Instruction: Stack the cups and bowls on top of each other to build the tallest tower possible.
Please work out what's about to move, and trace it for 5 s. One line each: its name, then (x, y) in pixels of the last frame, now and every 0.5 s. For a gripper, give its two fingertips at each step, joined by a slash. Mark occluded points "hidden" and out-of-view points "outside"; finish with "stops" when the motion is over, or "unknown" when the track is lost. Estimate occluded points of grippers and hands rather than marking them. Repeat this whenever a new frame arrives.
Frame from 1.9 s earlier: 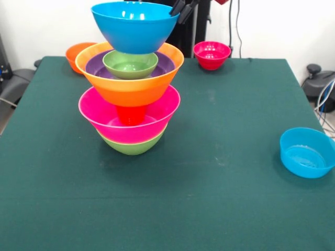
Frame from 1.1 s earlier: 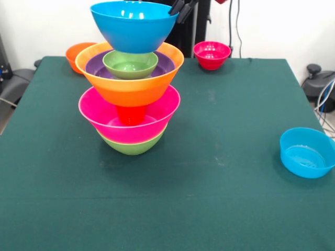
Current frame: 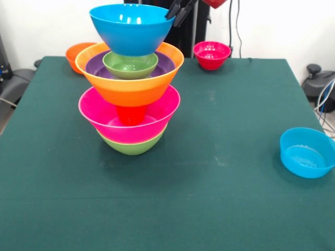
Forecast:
large blue bowl: (132, 29) (130, 33) (129, 35) (126, 34) (125, 34) (125, 34) (125, 35) (125, 38) (125, 38) (125, 39) (126, 41)
robot gripper: (167, 18)/(175, 26) (164, 21)/(173, 29) (163, 25)/(171, 32) (160, 24)/(167, 31) (159, 24)/(166, 31) (159, 24)/(166, 32) (159, 25)/(167, 33) (160, 28)/(167, 35) (160, 28)/(167, 35) (160, 28)/(167, 35) (161, 35)/(168, 41)

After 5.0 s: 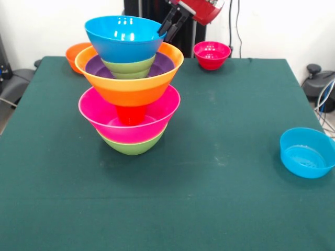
large blue bowl: (126, 41) (129, 41) (132, 40) (132, 41) (134, 39) (133, 31) (133, 29) (133, 27) (131, 26) (128, 25) (126, 25)
robot gripper: (160, 35)/(167, 41) (164, 40)/(171, 45) (167, 42)/(174, 46) (167, 39)/(174, 44) (169, 29)/(176, 36) (169, 20)/(177, 28) (168, 18)/(176, 26) (167, 17)/(175, 24) (165, 16)/(173, 23) (162, 15)/(170, 23) (161, 15)/(169, 22)

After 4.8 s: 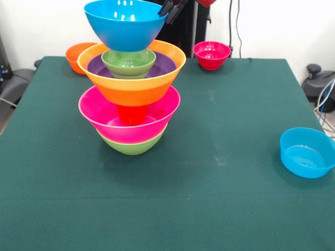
large blue bowl: (126, 25) (126, 25) (126, 25) (126, 25) (126, 25) (126, 26) (127, 26) (127, 26) (128, 28) (129, 41) (129, 44)
robot gripper: (161, 15)/(169, 22) (161, 15)/(169, 22) (161, 15)/(169, 22) (161, 15)/(169, 22) (161, 15)/(169, 22) (161, 15)/(169, 22) (162, 15)/(170, 23) (162, 16)/(171, 23) (162, 16)/(171, 24) (151, 12)/(173, 27) (149, 10)/(173, 28)

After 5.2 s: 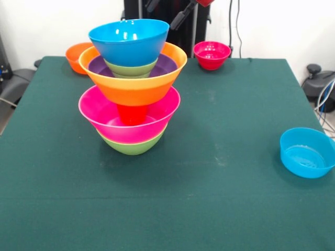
robot gripper: (149, 10)/(173, 28) (149, 9)/(174, 27) (153, 4)/(178, 23) (162, 1)/(188, 16) (171, 0)/(198, 18) (187, 7)/(214, 28) (205, 23)/(233, 42) (219, 41)/(246, 60) (227, 48)/(255, 67) (237, 56)/(266, 75) (238, 73)/(270, 90)

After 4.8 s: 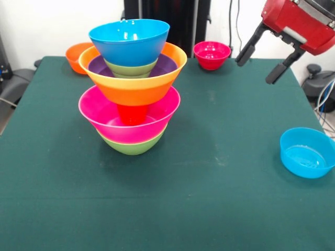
robot gripper: (239, 64)/(269, 82) (237, 88)/(270, 104) (244, 111)/(279, 125) (263, 130)/(300, 141) (280, 135)/(318, 144) (284, 136)/(323, 144) (268, 136)/(305, 143) (247, 138)/(283, 145) (237, 139)/(273, 146) (236, 140)/(271, 147) (235, 140)/(270, 148)

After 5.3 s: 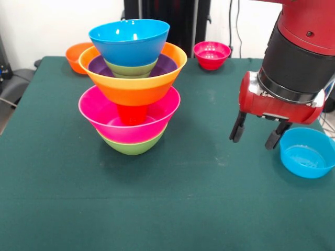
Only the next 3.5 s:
robot gripper: (234, 141)/(269, 148) (233, 142)/(267, 149) (231, 143)/(265, 150) (229, 145)/(263, 152) (229, 145)/(262, 152) (228, 142)/(260, 149) (226, 135)/(259, 142) (229, 130)/(262, 137)

